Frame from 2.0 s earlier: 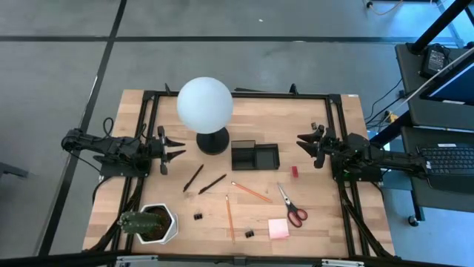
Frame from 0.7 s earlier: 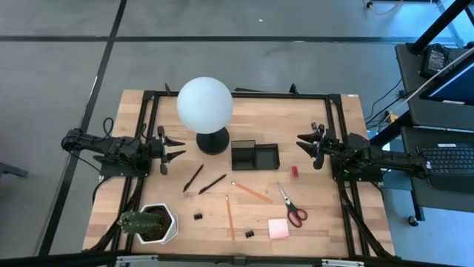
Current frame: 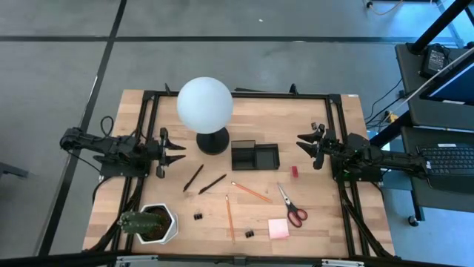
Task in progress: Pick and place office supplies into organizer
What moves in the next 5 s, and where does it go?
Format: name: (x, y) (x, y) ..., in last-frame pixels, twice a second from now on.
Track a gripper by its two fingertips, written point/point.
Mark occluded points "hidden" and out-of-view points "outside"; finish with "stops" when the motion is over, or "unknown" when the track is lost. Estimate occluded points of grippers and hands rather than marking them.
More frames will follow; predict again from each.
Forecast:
robot's left gripper: (187, 150)/(186, 156) (197, 154)/(197, 162) (210, 171)/(208, 178) (207, 178)/(207, 184) (206, 186)/(207, 192) (202, 186)/(204, 191) (201, 190)/(203, 195) (201, 191)/(204, 197) (204, 193)/(206, 199) (203, 191)/(206, 196) (199, 187)/(201, 192)

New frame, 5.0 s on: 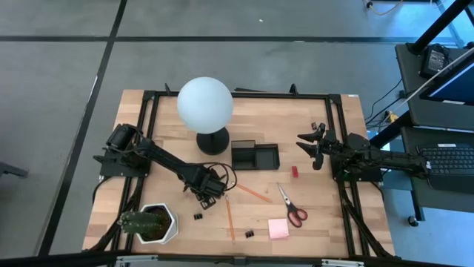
black pen: (213, 184) (213, 184) (213, 183) (212, 183) (214, 185) (216, 188) hidden hidden (220, 198) (223, 198) (230, 190)
orange pencil: (230, 219) (230, 219) (230, 219) (230, 219) (230, 219) (230, 219) (230, 219) (230, 222) (230, 226) stops
robot's left gripper: (199, 187)/(201, 192) (201, 189)/(204, 195) (203, 192)/(205, 198) (203, 192)/(205, 197) (202, 192)/(203, 195) (203, 190)/(203, 193) (204, 191)/(203, 194) (205, 192)/(203, 196) (205, 193)/(203, 195) (208, 190)/(207, 192) (215, 183)/(214, 185)

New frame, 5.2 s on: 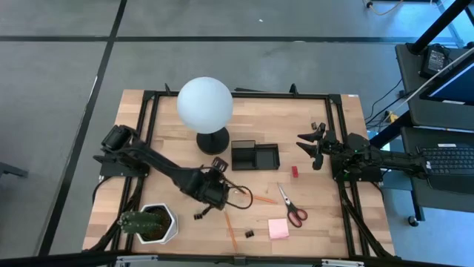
black pen: (233, 185) hidden (240, 141) (239, 141) (237, 142) (238, 146) stops
robot's left gripper: (222, 173)/(221, 175) (228, 149)/(227, 150) (227, 134)/(227, 135) (228, 132)/(227, 133) (230, 134)/(229, 135) (232, 138)/(229, 139) (233, 144)/(230, 147) (225, 154)/(224, 158) (202, 163)/(203, 168) (187, 165)/(190, 169) (187, 179)/(190, 183)

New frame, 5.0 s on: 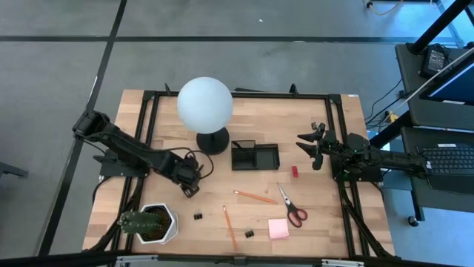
black pen: (193, 178) (193, 178) (193, 178) (193, 178) (193, 178) (193, 178) (193, 178) (199, 179) (208, 181) (226, 179) (226, 162)
robot's left gripper: (187, 179)/(190, 183) (186, 182)/(191, 187) (183, 184)/(188, 190) (182, 187)/(187, 191) (183, 188)/(187, 192) (182, 188)/(186, 191) (184, 186)/(187, 189) (185, 186)/(186, 188) (193, 186)/(194, 188) (213, 179)/(213, 182) (222, 158)/(222, 160)

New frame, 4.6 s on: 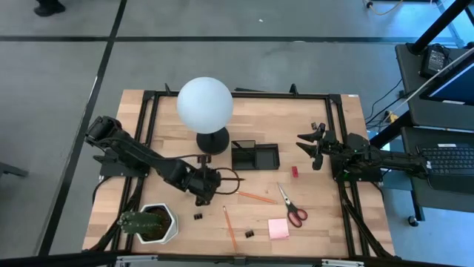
black pen: (230, 179) (224, 158) (231, 148) (235, 143) (237, 142) (237, 143) stops
robot's left gripper: (217, 176)/(217, 178) (224, 155)/(224, 158) (227, 144)/(227, 146) (228, 136)/(227, 137) (227, 134)/(226, 134) (230, 136)/(229, 137) (231, 140)/(230, 140) (232, 139)/(229, 140) (232, 140)/(230, 142) (231, 160)/(231, 166) (233, 190)/(232, 196)

